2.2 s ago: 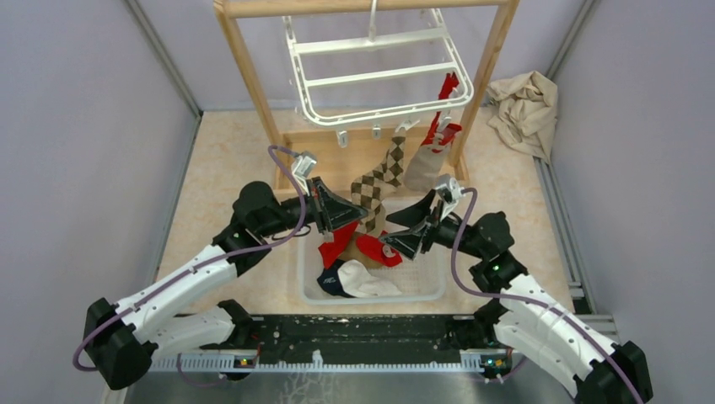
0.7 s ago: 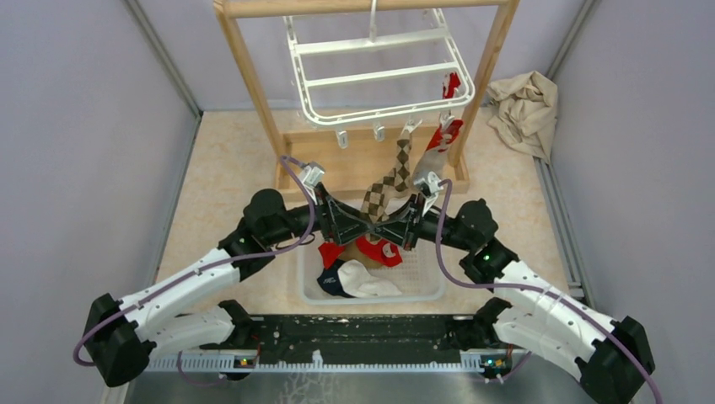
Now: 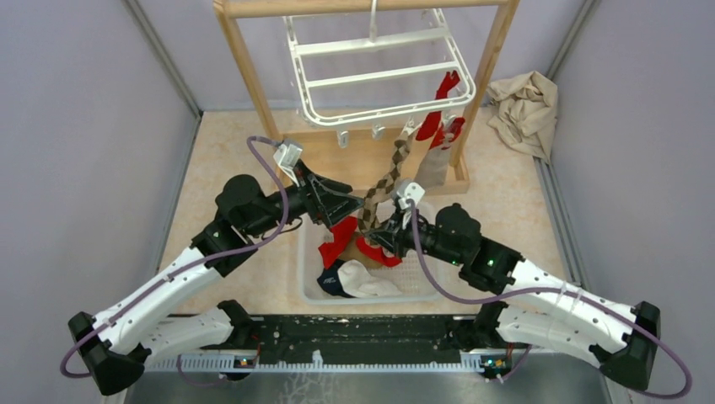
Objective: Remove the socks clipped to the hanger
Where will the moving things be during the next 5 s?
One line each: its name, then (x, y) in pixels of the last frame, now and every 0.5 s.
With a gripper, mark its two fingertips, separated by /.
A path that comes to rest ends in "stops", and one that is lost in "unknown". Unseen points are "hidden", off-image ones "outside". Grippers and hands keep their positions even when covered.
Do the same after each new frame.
brown argyle sock: (381, 190) (367, 186) (372, 188) (378, 190) (378, 188) (378, 187) (378, 186) (377, 187) (375, 190) stops
beige and red reindeer sock: (439, 154) (418, 161) (414, 162) (410, 163) (415, 171) (416, 174) (416, 173) (421, 162) (424, 164) stops
red sock: (438, 106) (433, 118) (431, 119) (429, 121) (444, 123) (449, 126) (445, 121) (440, 117) (443, 116) stops
robot's left gripper: (352, 187)/(364, 199) (343, 180)/(358, 192) (345, 160)/(362, 173) (363, 134)/(381, 146) (362, 127)/(381, 135) (373, 126)/(395, 134) (369, 122)/(393, 130) (370, 122)/(395, 130) (376, 125)/(404, 135) (378, 128)/(407, 143) (378, 120)/(408, 139)
robot's right gripper: (367, 231)/(367, 230) (349, 241)/(349, 240) (361, 226)/(362, 226) (365, 225)/(366, 224) (363, 226)/(364, 225) (366, 220)/(367, 219) (367, 220)/(368, 220) (366, 222)/(367, 221) (362, 228)/(362, 227) (360, 231)/(360, 230) (358, 234)/(359, 233)

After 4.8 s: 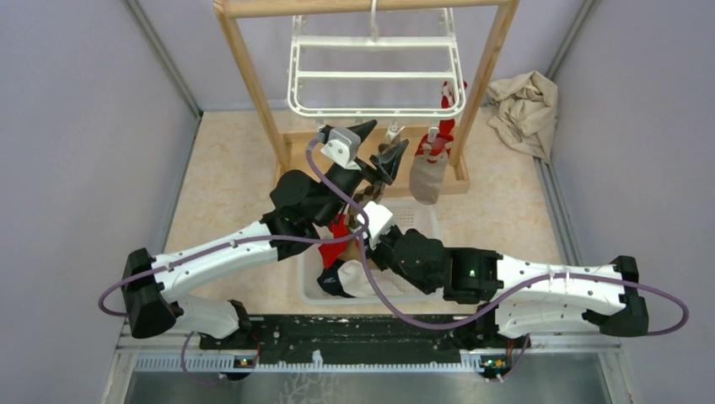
brown argyle sock: (372, 193) (370, 194) (370, 194) (368, 196) (371, 208) (378, 234) (376, 237) (366, 238) (366, 247) (370, 248) (377, 247)
beige and red reindeer sock: (429, 169) (420, 163) (434, 168) (430, 168) (423, 167) (413, 166) (404, 173) (358, 169) (343, 166) (357, 170) (358, 169)
red sock: (449, 114) (439, 115) (448, 116) (444, 117) (440, 118) (437, 121) (436, 134) (411, 144) (408, 148) (414, 154) (411, 145)
robot's left gripper: (378, 121)/(407, 139) (384, 118)/(415, 139) (386, 116)/(413, 133) (390, 114)/(402, 122) (393, 113)/(400, 118) (388, 115)/(395, 119) (363, 111)/(369, 114) (334, 106)/(340, 108) (317, 101)/(330, 105) (311, 105)/(335, 112) (305, 117)/(328, 125)
robot's right gripper: (359, 233)/(359, 232) (357, 235)/(358, 235) (356, 236)/(357, 236) (355, 239)/(356, 238) (358, 240)/(359, 239) (376, 240)/(377, 240) (374, 244)/(374, 243) (361, 258)/(373, 246) (363, 249)/(386, 229) (375, 234)/(400, 217) (379, 218)/(405, 203)

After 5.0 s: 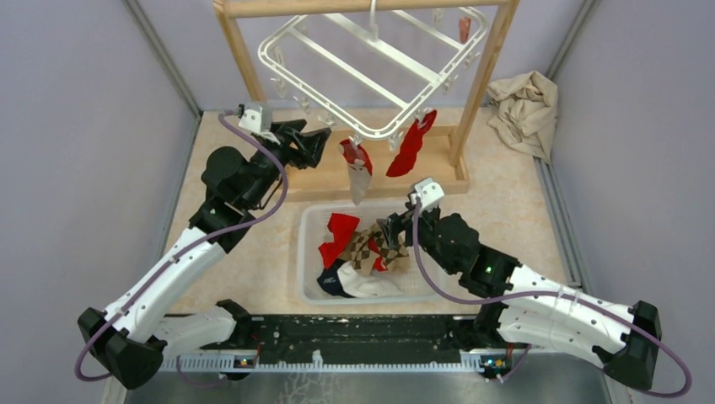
beige and red reindeer sock: (357, 169) (363, 174) (365, 176) (366, 175) (366, 172) (372, 176) (372, 176) (377, 178) (382, 177) (387, 175) (390, 175)
red sock: (411, 144) (418, 146) (420, 146) (416, 147) (415, 147) (422, 146) (420, 145) (423, 146) (427, 144) (432, 139) (436, 136)
robot's left gripper: (305, 120)/(328, 127) (312, 159)/(333, 168) (323, 178)/(345, 191) (340, 173)/(360, 189) (354, 176)/(368, 196) (364, 184)/(373, 205) (369, 183)/(376, 200) (375, 188)/(376, 191) (375, 186)/(376, 188) (378, 176)/(379, 179) (380, 175)/(382, 178)
robot's right gripper: (379, 217)/(405, 202) (380, 199)/(407, 184) (387, 195)/(413, 179) (394, 207)/(419, 191) (394, 208)/(419, 193) (393, 212)/(417, 197) (394, 212)/(418, 197) (394, 212)/(418, 197) (396, 214)/(419, 200) (408, 191)/(431, 178) (406, 193)/(428, 179)

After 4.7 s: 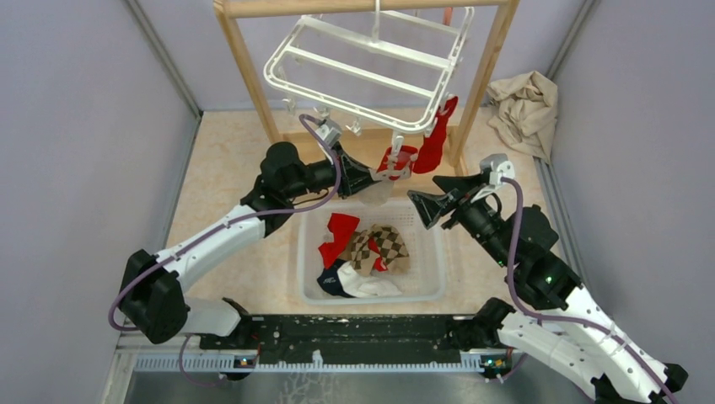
red sock: (435, 137) (436, 135) (437, 132) (436, 134) (435, 133) (435, 133) (436, 134) (434, 134) (437, 133) (439, 131) (446, 123)
robot's left gripper: (380, 174)/(381, 176) (382, 177)/(383, 180) (382, 178)/(383, 181) (381, 188)/(381, 190) (384, 193)/(380, 197) (381, 188)/(381, 194) (374, 179)/(378, 186) (369, 174)/(374, 183) (369, 164)/(373, 177) (362, 164)/(369, 176) (353, 178)/(362, 190)
robot's right gripper: (409, 189)/(432, 176) (402, 205)/(424, 190) (394, 218)/(414, 202) (383, 217)/(402, 200) (386, 207)/(387, 206) (390, 204)/(391, 204) (400, 198)/(401, 197) (398, 210)/(398, 209) (383, 209)/(383, 209) (382, 200)/(382, 200) (381, 183)/(381, 183)

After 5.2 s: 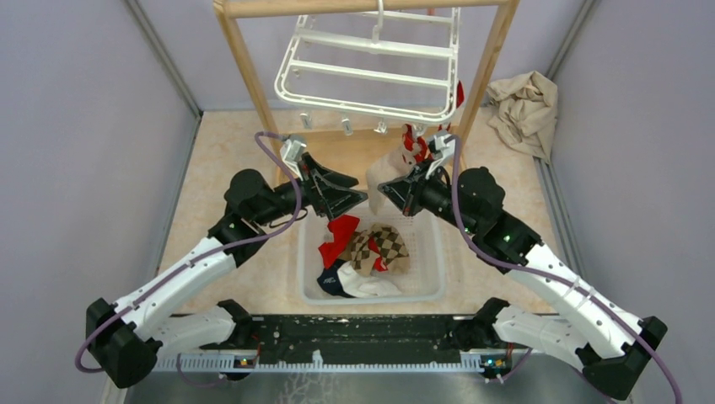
robot's left gripper: (357, 180)/(367, 193) (362, 183)/(373, 198) (370, 184)/(383, 201) (375, 181)/(386, 202) (378, 185)/(389, 205) (381, 189)/(388, 200) (387, 189)/(388, 191) stops
robot's right gripper: (380, 184)/(380, 184) (380, 182)/(380, 182) (378, 182)/(378, 182) (378, 181)/(378, 181) (378, 180)/(379, 180) (379, 180)/(379, 180) (380, 180)/(381, 179) (406, 184)/(418, 179) (404, 201)/(434, 191) (412, 202)/(443, 193) (401, 211)/(433, 206)

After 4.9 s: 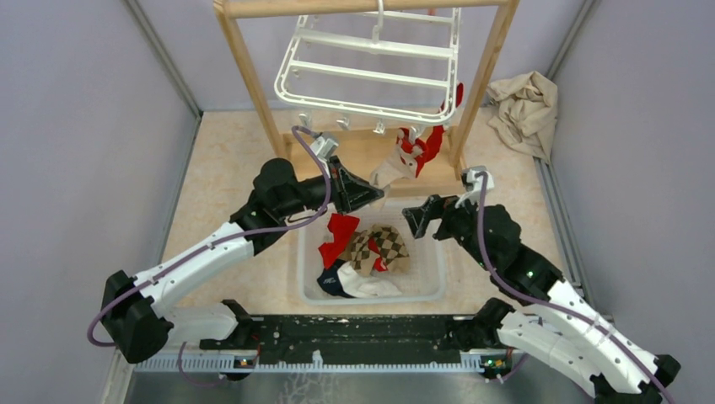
beige and red reindeer sock: (399, 164) (397, 165) (397, 164) (397, 159) (397, 159) (397, 161) (397, 164) (397, 166) (391, 175) (381, 190) (371, 205)
robot's left gripper: (381, 189)/(383, 191) (380, 189)/(382, 192) (379, 187)/(381, 189) (381, 172)/(384, 174) (381, 173)/(383, 175) (382, 175)/(384, 177) (383, 181)/(385, 183) stops
robot's right gripper: (404, 209)/(436, 203) (402, 216)/(433, 212) (407, 216)/(439, 213) (417, 196)/(450, 193) (424, 152)/(459, 147) (412, 137)/(444, 129) (405, 130)/(435, 121) (403, 124)/(432, 115) (400, 123)/(425, 115) (404, 121)/(421, 116) (411, 119)/(413, 118)

